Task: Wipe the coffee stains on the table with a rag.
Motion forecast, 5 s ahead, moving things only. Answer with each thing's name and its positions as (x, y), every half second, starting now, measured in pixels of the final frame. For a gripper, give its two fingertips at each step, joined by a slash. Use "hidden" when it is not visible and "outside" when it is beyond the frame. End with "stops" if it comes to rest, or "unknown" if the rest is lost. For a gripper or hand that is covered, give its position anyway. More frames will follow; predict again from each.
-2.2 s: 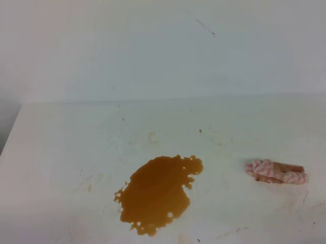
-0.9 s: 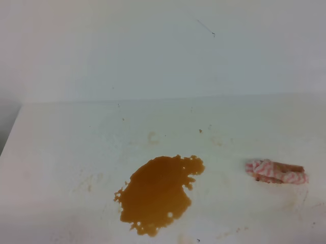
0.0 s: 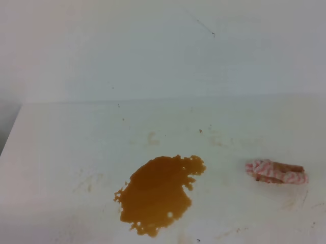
pink and white striped rag: (277, 172) (277, 172) (277, 173) (277, 174) (258, 175) (187, 194) (133, 214) (122, 221) (121, 213) (125, 196) (139, 172)
robot's right gripper: outside outside outside (271, 172)/(296, 154) (255, 183)/(263, 178) (189, 181)/(190, 180) (129, 225)/(136, 216) (116, 223)/(130, 201) (126, 236)/(127, 234) (135, 203)/(136, 202) (166, 162)/(169, 160)

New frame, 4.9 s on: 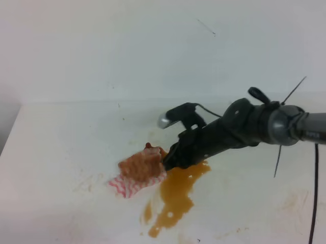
pink and white striped rag: (139, 171) (139, 172) (141, 179) (149, 184) (148, 190) (178, 209) (207, 175) (208, 158) (169, 157) (155, 157) (144, 180)
robot's right gripper: (164, 165)/(165, 164) (137, 168)/(153, 147) (126, 189)/(138, 164) (142, 187)/(144, 182) (139, 198)/(140, 193) (175, 210)/(176, 205) (200, 166)/(203, 163) (203, 154)/(206, 152) (156, 154)/(159, 152) (144, 162)/(146, 159) (132, 179)/(134, 176)

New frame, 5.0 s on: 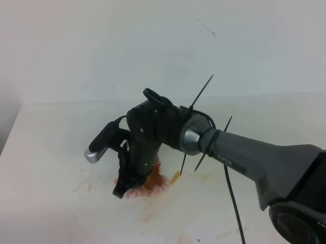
pink and white striped rag: (144, 180) (158, 180) (180, 174) (224, 147) (233, 133) (263, 128) (245, 181) stops
robot's right gripper: (132, 179)/(134, 176) (130, 170)/(133, 167) (182, 167)/(184, 164) (218, 135)/(221, 133) (238, 129)/(241, 126) (264, 120)/(274, 116) (264, 111)/(281, 105) (321, 94)/(321, 94) outside outside outside

